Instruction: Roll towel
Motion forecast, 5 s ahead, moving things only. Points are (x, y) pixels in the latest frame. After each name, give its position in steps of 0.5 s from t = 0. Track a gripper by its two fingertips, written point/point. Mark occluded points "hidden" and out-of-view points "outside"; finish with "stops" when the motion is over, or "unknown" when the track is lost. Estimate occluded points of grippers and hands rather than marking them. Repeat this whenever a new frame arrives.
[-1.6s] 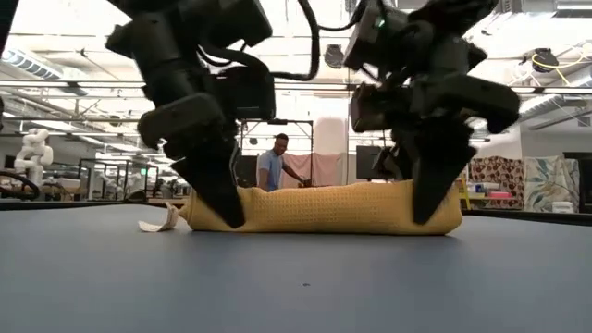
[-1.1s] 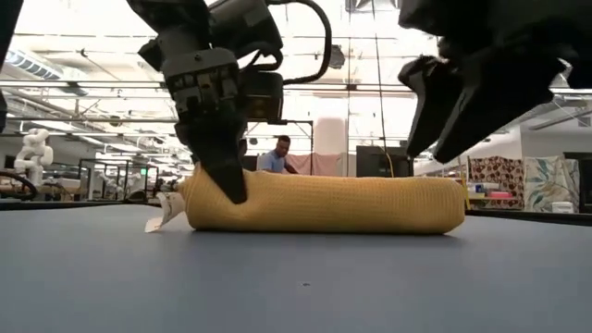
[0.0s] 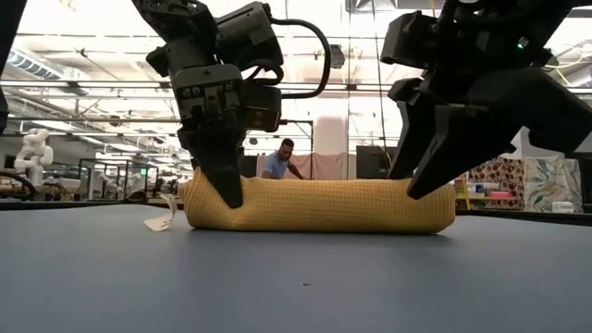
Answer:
yellow waffle towel: (319, 205) (312, 207) (305, 207) (302, 206) (302, 206) (308, 207) (310, 207) (309, 207) (312, 208) (316, 208) (320, 207)
robot's left gripper: (236, 208)/(235, 206) (236, 208)/(236, 205) (234, 206)/(234, 203) (233, 206)/(232, 203) (234, 206)/(233, 203) (237, 210)/(236, 208) (226, 191)/(219, 189) (234, 139)/(211, 138) (227, 198)/(204, 228) (240, 173)/(224, 207) (242, 205)/(230, 229)
robot's right gripper: (413, 194)/(396, 180) (416, 223)/(401, 207) (404, 233)/(389, 213) (398, 217)/(384, 201) (398, 226)/(378, 210) (402, 241)/(382, 234) (412, 239)/(405, 240) (414, 234)/(409, 237) stops

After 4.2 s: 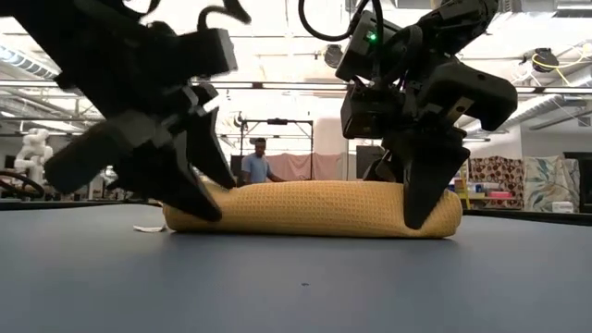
robot's left gripper: (232, 188)/(216, 219) (240, 183)/(223, 223) (242, 218)/(234, 230) (241, 225)/(240, 224) (237, 216)/(236, 214) (236, 220)/(236, 218) (235, 227)/(235, 225) (234, 228)/(233, 225) stops
robot's right gripper: (417, 231)/(412, 235) (417, 231)/(411, 235) (425, 233)/(419, 236) (435, 183)/(416, 189) (431, 176)/(412, 164) (415, 212)/(400, 193) (403, 231)/(386, 209) (410, 235)/(393, 221) (407, 198)/(386, 175) (398, 204)/(382, 186) (401, 205)/(386, 188)

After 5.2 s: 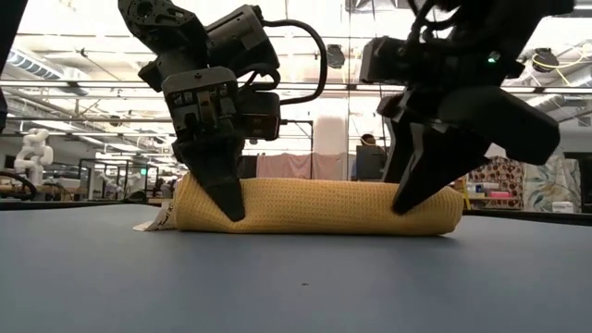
yellow waffle towel: (318, 207) (310, 207) (300, 204) (300, 203) (302, 203) (305, 203) (308, 206) (309, 206) (306, 208) (303, 209) (300, 208)
robot's left gripper: (230, 228)/(229, 226) (235, 228)/(231, 221) (192, 169)/(171, 168) (230, 162)/(207, 193) (237, 166)/(226, 196) (234, 187)/(222, 218) (228, 224)/(223, 233) (225, 228)/(222, 229) (219, 227)/(216, 224) (219, 228)/(216, 226) (220, 202)/(211, 201)
robot's right gripper: (397, 208)/(385, 195) (384, 218)/(378, 216) (371, 209)/(368, 211) (370, 198)/(368, 202) (371, 196)/(369, 200) (371, 196)/(369, 200) (375, 190)/(372, 194) (405, 129)/(387, 132) (413, 215)/(386, 193) (400, 225)/(385, 215) (398, 233)/(389, 235)

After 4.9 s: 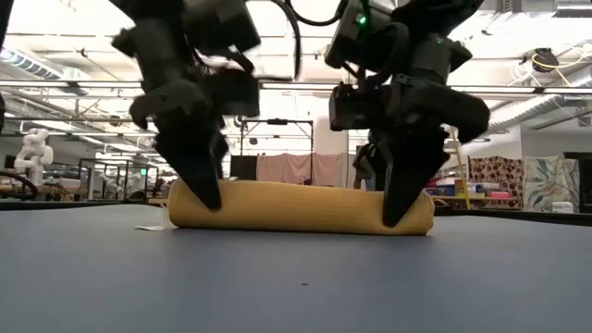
robot's left gripper: (223, 214)/(216, 213) (228, 123)/(218, 128) (219, 181)/(202, 209) (235, 186)/(227, 207) (231, 220)/(225, 232) (231, 215)/(228, 215) (233, 207)/(232, 203) (225, 208)/(223, 204) (225, 209)/(223, 205) (234, 213)/(233, 209) (234, 158)/(227, 142)
robot's right gripper: (397, 236)/(387, 236) (388, 217)/(385, 223) (386, 212)/(384, 218) (389, 212)/(386, 218) (391, 214)/(387, 220) (406, 156)/(391, 163) (406, 184)/(391, 176) (390, 192)/(377, 179) (388, 212)/(376, 203) (386, 227)/(381, 226) (380, 213)/(377, 217)

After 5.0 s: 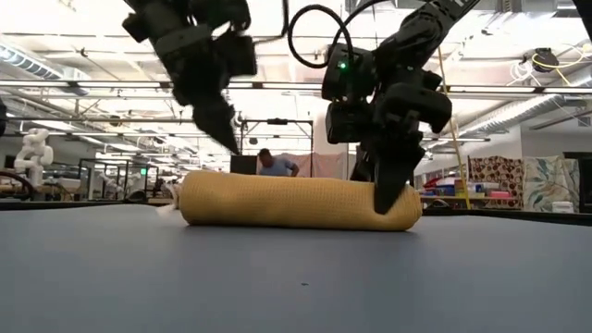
robot's left gripper: (234, 158)/(227, 142) (240, 164)/(236, 169) (230, 175)/(218, 184) (224, 197)/(223, 198) (229, 202)/(228, 201) (225, 202)/(224, 201) (224, 215)/(223, 214) (228, 214)/(227, 212) (223, 190)/(219, 183) (295, 118)/(293, 104) (304, 169)/(304, 169)
robot's right gripper: (380, 213)/(377, 217) (382, 216)/(380, 219) (382, 218)/(379, 221) (389, 220)/(386, 223) (398, 194)/(388, 202) (357, 132)/(347, 142) (338, 143)/(338, 143) (319, 186)/(319, 186) (317, 212)/(317, 212) stops

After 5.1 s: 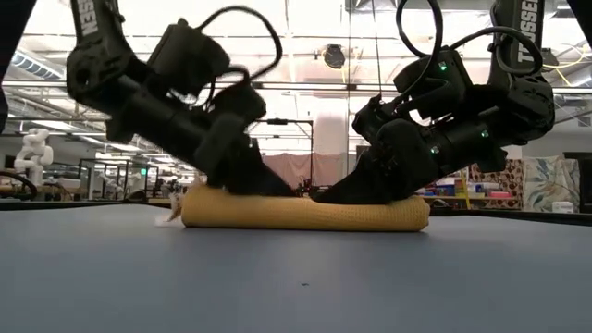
robot's left gripper: (299, 192)/(299, 192) (273, 208)/(273, 208) (274, 165)/(274, 164) (247, 205)/(247, 205) (239, 170)/(238, 170) (224, 146)/(224, 146) (211, 72)/(211, 71) (204, 91)/(204, 91) (186, 124)/(186, 123) (176, 134)/(175, 134) (177, 111)/(177, 111)
robot's right gripper: (317, 212)/(317, 213) (322, 222)/(322, 222) (313, 192)/(313, 192) (322, 199)/(322, 199) (359, 210)/(359, 210) (357, 172)/(357, 172) (423, 100)/(423, 100) (470, 96)/(470, 97) (481, 105)/(481, 105) (484, 119)/(484, 119) (490, 110)/(490, 110)

